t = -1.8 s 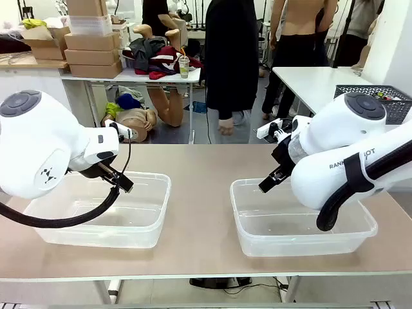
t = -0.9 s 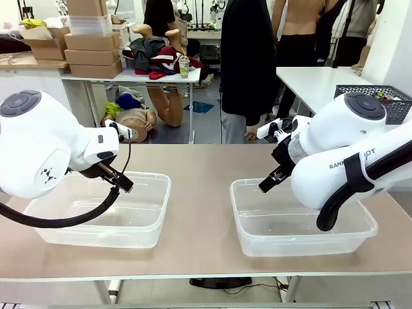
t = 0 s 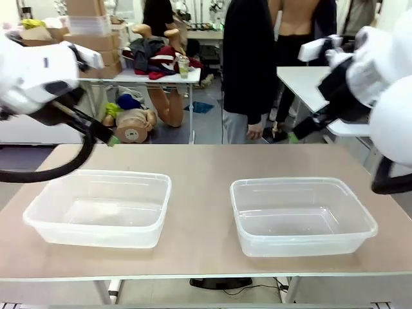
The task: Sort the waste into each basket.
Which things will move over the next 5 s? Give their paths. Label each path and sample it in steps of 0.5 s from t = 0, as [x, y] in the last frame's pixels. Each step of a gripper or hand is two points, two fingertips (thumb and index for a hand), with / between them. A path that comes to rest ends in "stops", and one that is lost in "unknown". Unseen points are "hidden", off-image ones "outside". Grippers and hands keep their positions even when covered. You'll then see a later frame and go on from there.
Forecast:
dark perforated basket: [377, 105] [375, 105] [373, 102] [350, 125] [330, 152] [331, 154] [329, 154] [326, 153] stops
crushed red can: hidden hidden hidden [323, 116] [297, 135] [298, 135] hidden hidden [315, 147] [313, 144] [317, 145]
crushed red can: hidden hidden hidden [356, 130] [333, 155] [334, 156] [333, 156] [333, 154] [333, 151] stops
black and green can: hidden hidden [387, 94] [370, 124] [348, 157] [349, 159] [348, 158] [341, 146] [334, 129] [333, 138] [337, 146]
black Pepsi can: hidden hidden hidden hidden [325, 154] [325, 155] [325, 155] [322, 153] [322, 150] [323, 146] [325, 143]
hand on the left: [262, 135]/[258, 139] [237, 130]/[234, 135] [207, 125]/[203, 129] [200, 131]/[196, 136] [214, 140]/[210, 145] [222, 142]/[218, 147] outside outside [313, 141]/[306, 150] [309, 139]/[304, 150] [316, 133]/[310, 153]
hand on the right: outside outside [343, 86]/[353, 84] [341, 105]/[352, 102] [337, 128]/[349, 127] [339, 129]/[350, 131] [340, 145]/[351, 148] [332, 145]/[345, 155] [329, 128]/[341, 145] [328, 131]/[343, 149] [322, 136]/[340, 144]
robot's left gripper: [111, 143]/[85, 128] [114, 131]/[92, 125] outside/[10, 99] outside/[11, 96] outside/[10, 100] outside [16, 148]/outside [23, 152]/[4, 150] [51, 199]/[34, 194] [52, 194]/[33, 189] [62, 189]/[38, 182]
robot's right gripper: [321, 122]/[292, 137] [322, 124]/[298, 130] [394, 133]/[401, 106] [374, 134]/[373, 114] [379, 134]/[377, 114] [259, 155]/[232, 144] [221, 172]/[188, 170] [213, 187]/[178, 183] [185, 197]/[153, 191] [187, 203]/[155, 197] [175, 205]/[145, 199]

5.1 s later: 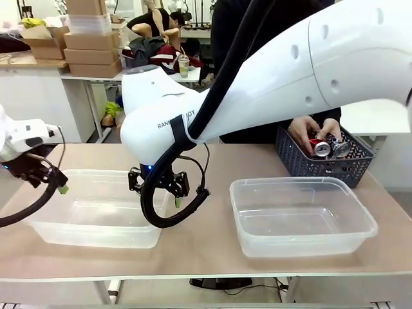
clear plastic bin: [102, 209] [102, 209] [101, 209] [97, 208] [98, 195] [101, 180] [103, 165] [171, 158] [210, 159] stops
crushed red can: [319, 145] [318, 140] [334, 158] [339, 162] [328, 157] [315, 150] [301, 143] [305, 146] [309, 134] [303, 127] [269, 112]
crushed red can: [330, 152] [328, 151] [329, 154] [331, 155] [329, 149] [326, 141] [323, 134] [324, 131] hidden hidden hidden
black and green can: [339, 147] [334, 122] [324, 129] [317, 144] [317, 149] [320, 150] [322, 151] [324, 149] hidden hidden hidden
black Pepsi can: [325, 143] [313, 124] [317, 141] [323, 148] [322, 148] [319, 148] [315, 148] [319, 147] hidden hidden hidden
hand on the left: [319, 132]/[312, 154] [305, 128]/[306, 141] [313, 133]/[317, 146] [317, 128]/[313, 139] [318, 129]/[311, 139] [318, 133]/[311, 141] [318, 137]/[311, 144] [323, 131]/[319, 142] [322, 127]/[317, 136] [301, 122]/[299, 132] [266, 108]/[267, 119]
hand on the right: [320, 137]/[339, 142] [320, 125]/[336, 134] [314, 124]/[331, 136] [324, 131]/[337, 153] [324, 131]/[337, 151] [321, 131]/[334, 143] [318, 130]/[332, 135] [318, 126]/[332, 137] [311, 117]/[324, 125] [303, 121]/[310, 127] [302, 125]/[311, 132]
robot's left gripper: [62, 191]/[38, 184] [60, 200]/[46, 195] [60, 205]/[50, 200] [53, 202]/[52, 201] [50, 188]/[48, 188] [59, 152]/[57, 152] [58, 159]/[56, 159] [114, 158]/[112, 158] [154, 152]/[152, 152] stops
robot's right gripper: [176, 205]/[146, 200] [172, 207]/[153, 204] [168, 207]/[157, 206] [164, 209]/[162, 209] [167, 195]/[166, 195] [183, 156]/[181, 156] [181, 163]/[179, 163] [238, 149]/[236, 149] [273, 159]/[271, 159] [268, 159]/[266, 159] [268, 160]/[266, 160]

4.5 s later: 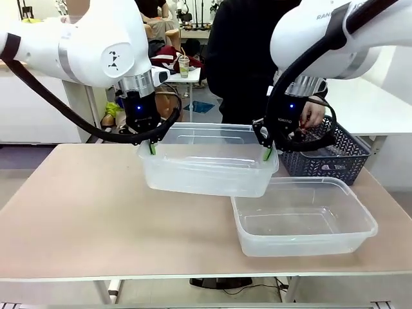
crushed red can: [303, 127] [269, 112] [236, 96] [226, 106] [230, 131] [235, 157] [236, 157] stops
crushed red can: hidden hidden hidden hidden hidden [214, 144] [203, 168] [202, 174] [202, 174] [199, 176] [198, 176]
black and green can: hidden hidden hidden hidden hidden hidden hidden hidden [221, 150] [201, 164] [194, 169]
black Pepsi can: hidden hidden hidden hidden hidden hidden hidden hidden [220, 157] [227, 165] [230, 168]
hand on the left: [301, 122]/[299, 132] [266, 108]/[267, 119] [232, 94]/[235, 106] [217, 97]/[220, 110] [217, 111]/[217, 124] [217, 126]/[214, 139] [260, 108]/[258, 119] [271, 93]/[269, 106] [245, 113]/[237, 123] [220, 121]/[212, 128] [202, 105]/[199, 118]
hand on the right: [303, 121]/[310, 127] [302, 125]/[311, 132] [301, 129]/[311, 136] [300, 128]/[310, 136] [300, 124]/[306, 132] [299, 121]/[303, 128] [299, 118]/[301, 128] [302, 103]/[301, 113] [311, 97]/[307, 108] [318, 96]/[314, 108] outside

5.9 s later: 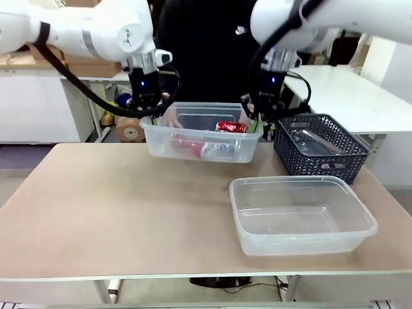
clear plastic bin: [202, 132] [204, 132] [205, 132] [206, 133] [208, 134] [208, 136] [207, 137] [203, 135] [184, 121] [121, 135] [84, 153]
crushed red can: [232, 128] [232, 128] [233, 129] [232, 130] [230, 131] [230, 133] [229, 133] [226, 131] hidden [90, 143] [89, 146]
crushed red can: [192, 145] [195, 145] [196, 145] [197, 146] [199, 148] [200, 151] [199, 152] [196, 150] [199, 132] [143, 149] [101, 173]
black and green can: [190, 138] [190, 139] [189, 139] [192, 140] [195, 142] [195, 144] [194, 145] [190, 142] [186, 129] [126, 150] [85, 170]
black Pepsi can: [220, 139] [222, 140] [223, 140] [222, 140] [222, 141] [223, 142] [222, 142] [218, 140] [200, 125] [133, 142] [93, 161]
hand on the left: [164, 105]/[179, 126] [165, 105]/[176, 126] [165, 105]/[175, 126] [165, 105]/[178, 128] [165, 106]/[182, 131] [166, 108]/[182, 133] [165, 109]/[182, 134] [162, 109]/[178, 131] [141, 101]/[154, 116] [107, 110]/[107, 116] outside
hand on the right: [248, 107]/[241, 126] [247, 107]/[242, 125] [247, 107]/[242, 126] [246, 107]/[240, 126] [244, 107]/[238, 128] [244, 109]/[238, 129] [243, 109]/[237, 130] [241, 106]/[235, 127] [230, 109]/[223, 125] [215, 114]/[207, 124] outside
robot's left gripper: [156, 128]/[154, 128] [158, 129]/[157, 129] [157, 128]/[156, 129] [169, 124]/[147, 126] [173, 110]/[150, 112] [174, 115]/[146, 117] [174, 113]/[147, 116] [189, 120]/[158, 123] [258, 163]/[225, 169] [255, 160]/[223, 166] [272, 201]/[235, 202]
robot's right gripper: [256, 133]/[254, 132] [257, 131]/[256, 130] [256, 131]/[255, 131] [269, 123]/[247, 119] [267, 120]/[245, 115] [271, 122]/[245, 116] [271, 122]/[244, 116] [306, 138]/[277, 135] [357, 154]/[326, 145] [356, 156]/[325, 148] [361, 183]/[330, 179]

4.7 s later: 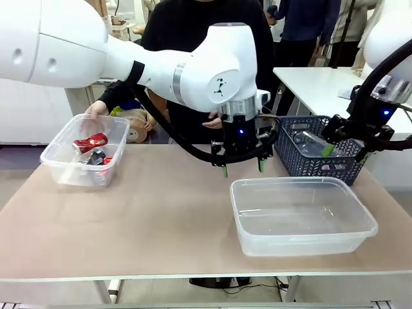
clear plastic bin: [87, 149] [82, 155] stops
clear plastic bin: [301, 216] [301, 216] [301, 216] [302, 216] [305, 216] [307, 214] [310, 190] [303, 172] [263, 167] [222, 161] [191, 158]
crushed red can: [104, 169] [99, 175] [97, 178] stops
plastic bottle with blue cap: [328, 166] [328, 166] [328, 166] [328, 166] [328, 166] [325, 165] hidden hidden hidden hidden [319, 159]
hand on the left: [94, 118]/[87, 122] outside outside outside [317, 152]/[306, 155] [321, 154]/[313, 158] [320, 145]/[313, 152] [306, 144]/[302, 153] [309, 147]/[303, 154] [312, 151]/[305, 155] [314, 153]/[306, 155]
hand on the right: [210, 116]/[203, 124] outside outside [288, 108]/[294, 117] [315, 131]/[334, 142] [315, 136]/[328, 145] [319, 136]/[335, 149] [311, 135]/[335, 152] [310, 136]/[335, 150] [309, 136]/[336, 148] [308, 136]/[336, 146]
robot's left gripper: [260, 168]/[227, 173] [266, 210]/[229, 209] [255, 211]/[221, 211] [255, 208]/[231, 210] [245, 210]/[237, 211] [241, 210]/[239, 210] [234, 175]/[232, 175] [234, 168]/[232, 168] [218, 157]/[215, 157] [136, 137]/[134, 137] [122, 158]/[120, 159]
robot's right gripper: [356, 161]/[325, 154] [367, 196]/[336, 195] [368, 212]/[337, 210] [363, 212]/[341, 211] [358, 214]/[350, 214] [358, 211]/[357, 211] [371, 181]/[369, 181] [373, 173]/[371, 173] [354, 170]/[352, 170] [269, 145]/[267, 145] [253, 149]/[252, 149]

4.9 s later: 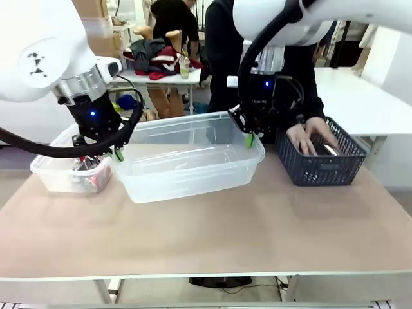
clear plastic bin: [190, 157] [195, 161] [201, 164] [207, 168] [209, 172] stops
plastic bottle with blue cap: [320, 160] [317, 157] [315, 155] [312, 152] [310, 150] [297, 136] [220, 104] [200, 144] [182, 185] [187, 196] [187, 197]
crumpled clear plastic bottle: [315, 151] [316, 150] [316, 150] [317, 150] [316, 150] [314, 150] [312, 150] [310, 143] [270, 87] [200, 126] [217, 153]
tall clear plastic bottle: [324, 147] [325, 147] [326, 146] [326, 146] [326, 146] [324, 146] [323, 145] [323, 145] [323, 145] [312, 139] [256, 108]
hand on the left: [315, 154]/[306, 156] [312, 147]/[304, 151] [308, 141]/[301, 145] [305, 134]/[298, 140] [301, 137]/[294, 143] [286, 126]/[281, 136] [225, 95]/[221, 113] [218, 140]/[209, 150] [263, 84]/[264, 97] [196, 109]/[193, 124] [202, 87]/[201, 102]
hand on the right: [308, 136]/[336, 146] [310, 136]/[338, 147] [312, 136]/[339, 147] [314, 135]/[341, 147] [305, 136]/[320, 146] [299, 128]/[303, 138] [300, 136]/[315, 153] [297, 136]/[315, 140] [283, 90]/[286, 103] [300, 134]/[323, 141] [272, 107]/[284, 117]
robot's left gripper: [119, 158]/[117, 159] [140, 151]/[138, 152] [144, 155]/[142, 155] [142, 158]/[140, 159] [145, 171]/[143, 171] stops
robot's right gripper: [251, 146]/[249, 146] [274, 157]/[272, 156] [273, 169]/[271, 168] [269, 169]/[267, 169] stops

